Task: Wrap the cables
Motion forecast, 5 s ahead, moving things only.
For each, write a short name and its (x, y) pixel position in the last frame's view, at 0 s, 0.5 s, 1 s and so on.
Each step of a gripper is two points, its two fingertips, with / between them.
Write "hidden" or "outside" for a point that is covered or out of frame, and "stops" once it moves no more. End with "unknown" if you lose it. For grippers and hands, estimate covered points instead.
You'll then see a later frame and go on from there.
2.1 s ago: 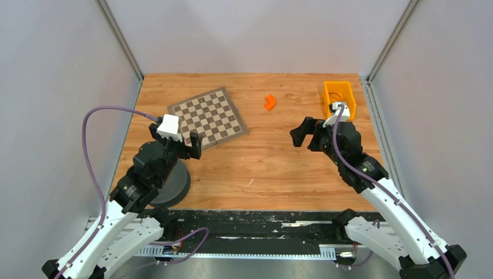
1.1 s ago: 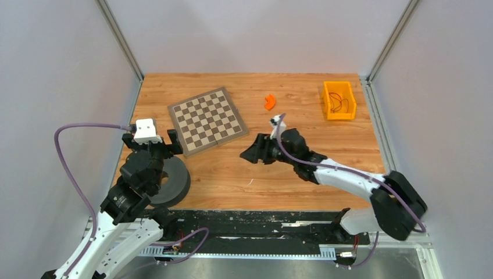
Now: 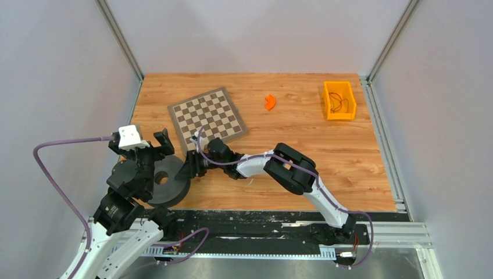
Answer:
dark grey spool: (165, 182) (168, 177) (205, 153) (253, 141) (264, 155) (263, 159) (263, 161) (260, 161) (253, 158) (247, 154) (242, 162)
robot's left gripper: (138, 134)/(165, 128) (139, 133)/(166, 128) (150, 131)/(176, 130) (196, 140)/(214, 147) (233, 159)/(247, 174) (244, 158)/(254, 168) (252, 166)/(256, 170) (251, 166)/(251, 166) (237, 160)/(237, 160) (230, 155)/(230, 155) (226, 157)/(230, 160)
robot's right gripper: (176, 177)/(182, 176) (179, 176)/(179, 176) (212, 151)/(212, 151) (257, 144)/(258, 145) (266, 151)/(266, 151) (265, 154)/(266, 155) (265, 156)/(266, 156) (262, 151)/(265, 154) (271, 133)/(283, 139) (277, 130)/(291, 128) (271, 128)/(286, 123)

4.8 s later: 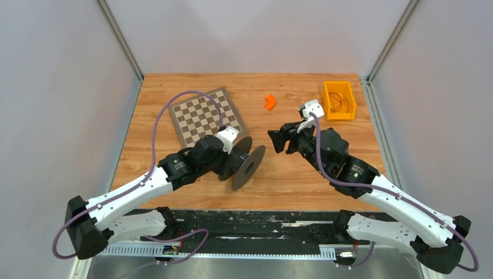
thin red cable: (337, 103) hidden hidden (337, 103) (337, 103) (337, 102) (335, 97) (335, 90) (351, 71) (318, 116) (281, 150)
robot's left gripper: (228, 160)/(228, 160) (226, 156)/(233, 160) (225, 155)/(231, 161) (221, 154)/(228, 160) (219, 151)/(227, 156) (220, 151)/(228, 156) (224, 155)/(226, 156) (226, 152)/(226, 152) (229, 146)/(229, 146) (232, 145)/(232, 145) (234, 139)/(240, 142)
robot's right gripper: (269, 131)/(284, 125) (294, 109)/(310, 107) (323, 98)/(331, 100) (341, 97)/(347, 98) (333, 103)/(338, 103) (335, 101)/(336, 101) (356, 66)/(356, 66) (345, 59)/(346, 59) (372, 23)/(373, 22) (344, 43)/(345, 43) (295, 123)/(295, 122)

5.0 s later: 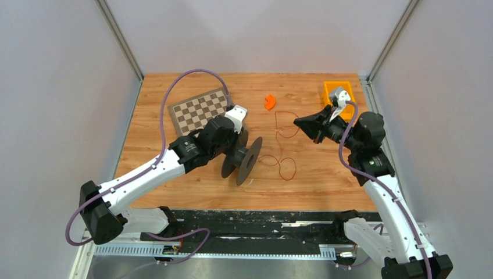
dark grey spool: (242, 157) (242, 157) (241, 158) (240, 161) (237, 164) (235, 168) (231, 171) (231, 167) (235, 159) stops
thin red cable: (280, 150) (277, 162) (275, 169) (274, 170) (274, 171) (273, 170) (271, 166) (270, 162) (270, 163) (269, 167) (267, 172)
robot's left gripper: (234, 140)/(239, 143) (227, 124)/(242, 134) (214, 138)/(232, 148) (214, 148)/(230, 156) (223, 151)/(231, 154) (224, 150)/(232, 154) (224, 151)/(231, 154) (222, 155)/(222, 155) (229, 140)/(232, 141) (206, 129)/(222, 132) (215, 155)/(226, 158)
robot's right gripper: (295, 120)/(295, 120) (282, 140)/(282, 140) (255, 148)/(255, 147) (251, 150)/(251, 150) (251, 152)/(251, 152) (250, 152)/(250, 151) (252, 150)/(252, 150) (255, 143)/(255, 143) (254, 138)/(254, 138) (244, 146)/(244, 145) (241, 155)/(241, 155)

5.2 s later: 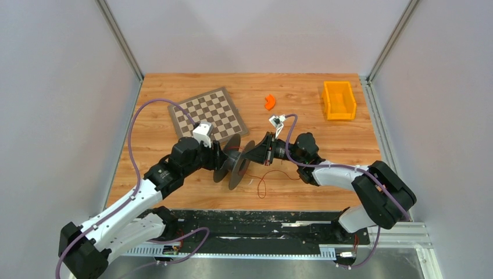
dark grey spool: (233, 161) (233, 161) (232, 159) (231, 157) (229, 158) (224, 157) (217, 148) (211, 147) (209, 150) (210, 155) (212, 170)
thin red cable: (266, 173) (263, 173) (262, 172) (261, 172) (260, 172) (259, 170) (249, 163) (239, 160) (236, 158) (243, 153) (262, 141)
robot's left gripper: (217, 153)/(227, 156) (218, 150)/(227, 152) (221, 150)/(224, 151) (221, 151)/(221, 151) (221, 151)/(221, 151) (213, 151)/(213, 151) (203, 142)/(203, 142) (199, 142)/(199, 142) (197, 144)/(197, 144) (196, 144)/(196, 144) (200, 161)/(200, 161)
robot's right gripper: (241, 155)/(241, 155) (240, 156)/(240, 156) (240, 156)/(240, 156) (240, 156)/(240, 155) (240, 156)/(240, 156) (247, 158)/(252, 147) (246, 178)/(252, 165) (244, 176)/(253, 165) (247, 168)/(258, 156) (251, 169)/(252, 168) (272, 127)/(272, 127)

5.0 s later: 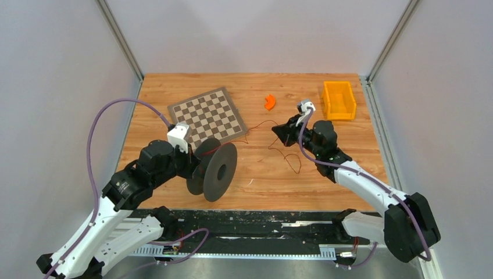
dark grey spool: (212, 169) (212, 164) (208, 148) (199, 145) (206, 157) (213, 164) (215, 166) (214, 165) (217, 167) (220, 166) (221, 164)
thin red cable: (262, 141) (252, 151) (235, 166) (230, 169) (225, 162) (227, 161) (231, 164) (234, 159) (241, 151) (240, 147) (241, 142)
robot's left gripper: (200, 160)/(200, 160) (200, 161)/(200, 161) (191, 140)/(191, 140) (186, 140)/(186, 140) (192, 151)/(192, 151) (204, 161)/(204, 161) (204, 156)/(204, 156) (203, 155)/(203, 155) (208, 157)/(209, 157) (209, 153)/(214, 155) (208, 152)/(214, 154)
robot's right gripper: (272, 129)/(272, 128) (266, 144)/(266, 144) (245, 176)/(245, 176) (227, 165)/(227, 164) (217, 140)/(217, 139) (234, 123)/(234, 123) (242, 141)/(242, 140) (247, 135)/(247, 134) (247, 127)/(247, 127) (237, 123)/(237, 122) (240, 114)/(240, 113)

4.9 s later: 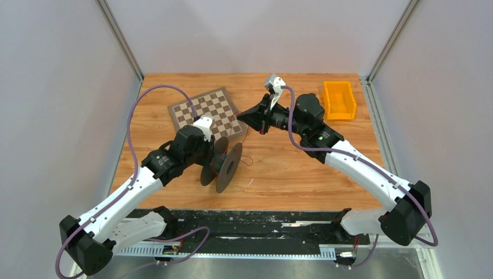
thin red cable: (240, 144) (244, 139) (245, 139) (245, 138) (247, 137) (248, 138) (249, 139) (250, 140) (252, 140) (250, 143) (247, 146)
robot's right gripper: (238, 116)/(238, 116) (245, 110)/(245, 110) (245, 111)/(245, 111) (245, 110)/(245, 110) (249, 111)/(249, 111) (254, 114)/(254, 114) (256, 118)/(256, 118) (258, 119)/(259, 119) (263, 122)/(264, 122) (263, 121)/(263, 121) (258, 127)/(259, 127)

